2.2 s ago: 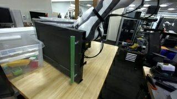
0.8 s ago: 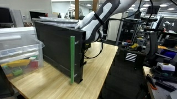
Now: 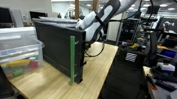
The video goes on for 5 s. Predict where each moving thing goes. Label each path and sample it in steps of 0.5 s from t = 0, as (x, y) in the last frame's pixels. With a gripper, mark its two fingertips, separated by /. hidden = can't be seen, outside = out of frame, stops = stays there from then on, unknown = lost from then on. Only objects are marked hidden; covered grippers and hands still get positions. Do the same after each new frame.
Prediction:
gripper: (71, 38)/(64, 41) (71, 38)/(64, 41) (68, 39)/(61, 42) (64, 43)/(59, 45) (61, 44)/(60, 44) (58, 42)/(58, 42) (57, 39)/(56, 39) (62, 43)/(59, 44) (66, 45)/(60, 46) stops

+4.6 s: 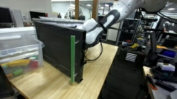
gripper: (66, 44)/(61, 47) (66, 44)/(60, 46) (66, 43)/(60, 45) (64, 43)/(61, 45) (62, 44)/(62, 44) (61, 44)/(61, 44) (61, 43)/(61, 43) (59, 42)/(59, 42) (60, 38)/(60, 38) (60, 31)/(60, 31) (60, 28)/(60, 28)

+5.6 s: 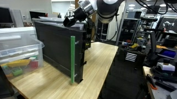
green and silver snack bag: hidden hidden (61, 24) (58, 11) (71, 5) (79, 8) (80, 9) (74, 2) (76, 3) (74, 10) (70, 11)
gripper: (60, 29)/(60, 29) (56, 26)/(56, 26) (61, 14)/(61, 14) outside outside outside (82, 3)/(82, 3) outside outside (75, 1)/(75, 1) (69, 4)/(69, 4)

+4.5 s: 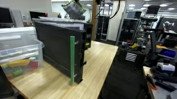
green and silver snack bag: (74, 10) (70, 11) (69, 11) (69, 12) (70, 18) stops
gripper: (76, 1)/(75, 1) (70, 4)/(70, 4) (68, 5)/(68, 5) (68, 5)/(68, 5) (69, 5)/(67, 6) (70, 4)/(67, 6) (69, 3)/(66, 5) outside outside outside outside

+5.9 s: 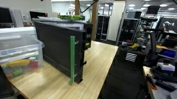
black microwave door with green handle: (61, 50) (61, 50) (61, 50) (61, 50) (61, 50) (61, 50) (61, 50) (61, 50) (61, 50) (64, 47) (66, 44)
gripper: outside (34, 2)/outside (19, 1)/outside (15, 11)/outside (17, 6)/outside (19, 5)/outside (19, 5)/outside (19, 6)/outside (35, 24)/(43, 14) (47, 29)/(50, 22) (57, 30)/(57, 22)

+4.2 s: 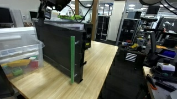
black microwave door with green handle: (61, 50) (65, 46) (67, 43) (65, 40) (64, 39) stops
gripper: (41, 27)/(47, 19) (52, 30)/(53, 22) (62, 30)/(59, 22) (77, 38)/(72, 33) (90, 39)/(84, 35) (94, 38)/(86, 36) (95, 39)/(85, 39) (94, 38)/(83, 36) (95, 39)/(86, 40) (94, 35)/(88, 41) (95, 34)/(88, 40)

